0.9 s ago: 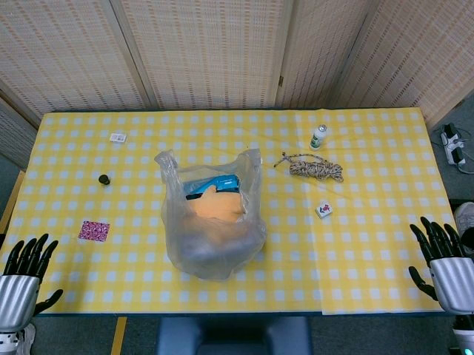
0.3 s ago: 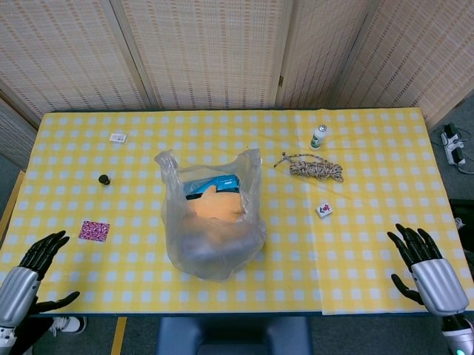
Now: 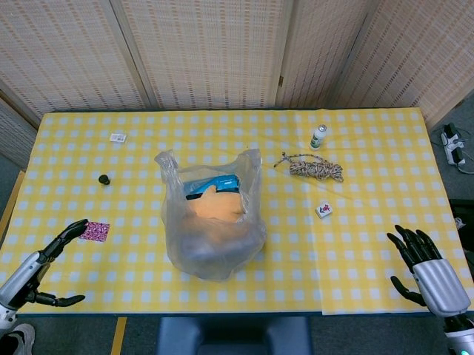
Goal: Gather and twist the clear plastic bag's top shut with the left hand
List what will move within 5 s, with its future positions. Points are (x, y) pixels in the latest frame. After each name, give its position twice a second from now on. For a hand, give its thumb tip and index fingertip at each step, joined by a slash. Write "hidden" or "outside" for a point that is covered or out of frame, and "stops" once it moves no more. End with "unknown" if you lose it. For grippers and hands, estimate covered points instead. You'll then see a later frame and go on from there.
left robot hand: (84, 297)/(87, 224) (98, 263)/(139, 198) (127, 237)/(165, 184) (137, 222)/(176, 174) (144, 211)/(183, 165) (149, 208)/(190, 165) (159, 210)/(196, 166) (169, 209)/(204, 164) (179, 209)/(214, 165) (189, 207)/(223, 161) (197, 216)/(233, 170)
right robot hand: (392, 277)/(387, 234) (396, 274)/(393, 230) (405, 271)/(404, 227) (408, 268)/(408, 225) (410, 268)/(412, 224) (414, 269)/(417, 224) (417, 270)/(420, 225) (420, 269)/(425, 224) (422, 268)/(427, 223) stops

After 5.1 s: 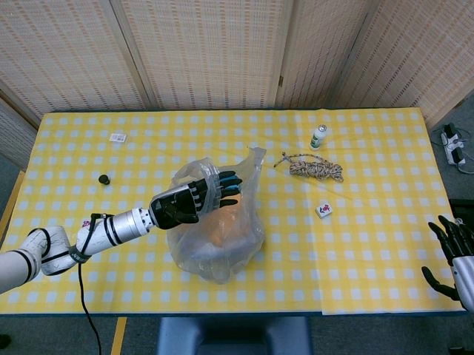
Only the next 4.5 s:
clear plastic bag with items: (216, 218) (217, 219) (219, 219) (224, 218) (225, 220) (223, 221) (218, 220) (217, 210) (211, 197) (207, 186)
left robot hand: (199, 219)/(236, 173) (214, 216)/(251, 174) (231, 213)/(265, 173) (251, 222)/(285, 183) (263, 233)/(297, 195) (265, 230)/(283, 215) (252, 219)/(266, 211) (239, 196)/(254, 189) (228, 164)/(245, 156) (219, 139)/(237, 129)
right robot hand: (423, 267)/(429, 223) (424, 266)/(430, 222) (424, 266)/(431, 221) (426, 266)/(433, 221) (428, 267)/(436, 222) (428, 267)/(435, 222) (425, 269)/(431, 224) (420, 274)/(425, 229) (417, 275)/(422, 230) (415, 276)/(419, 231)

